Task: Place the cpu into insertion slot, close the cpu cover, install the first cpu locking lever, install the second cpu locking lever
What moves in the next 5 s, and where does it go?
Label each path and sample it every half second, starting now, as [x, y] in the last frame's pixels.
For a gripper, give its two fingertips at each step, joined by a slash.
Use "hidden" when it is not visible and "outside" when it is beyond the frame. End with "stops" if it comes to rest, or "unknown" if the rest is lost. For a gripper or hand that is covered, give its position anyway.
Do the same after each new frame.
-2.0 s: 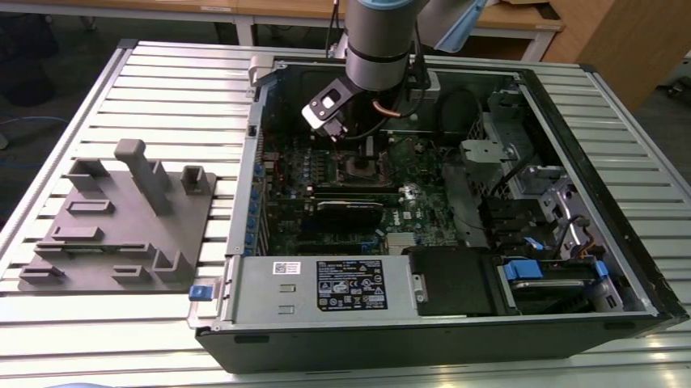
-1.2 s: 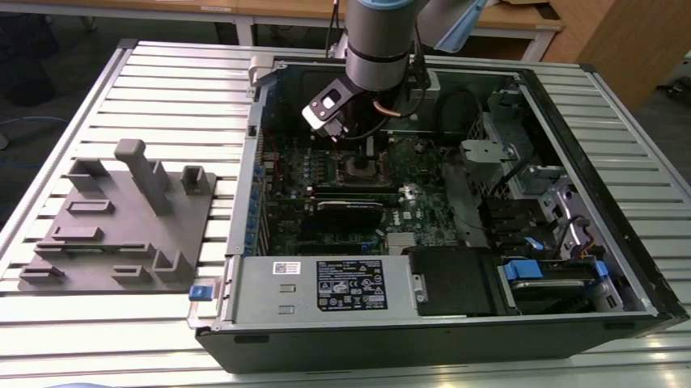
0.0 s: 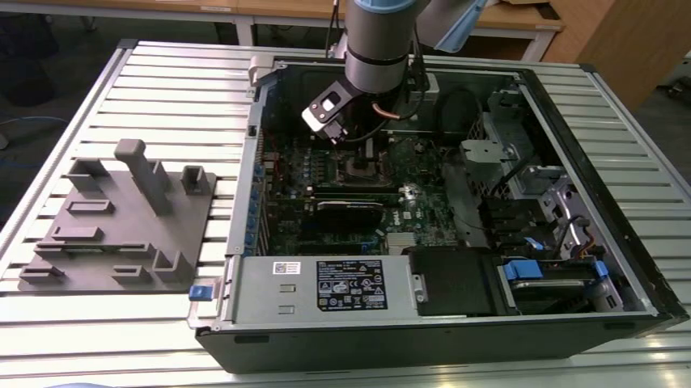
gripper: [360, 168]/[360, 168] [360, 169]/[360, 168] [360, 170]/[360, 169] [360, 169]/[360, 169] [361, 166]/[361, 166] [361, 163]/[361, 163] [361, 162]/[361, 161] [361, 162]/[361, 161] [361, 161]/[361, 160] [362, 158]/[362, 158] [362, 155]/[362, 154]

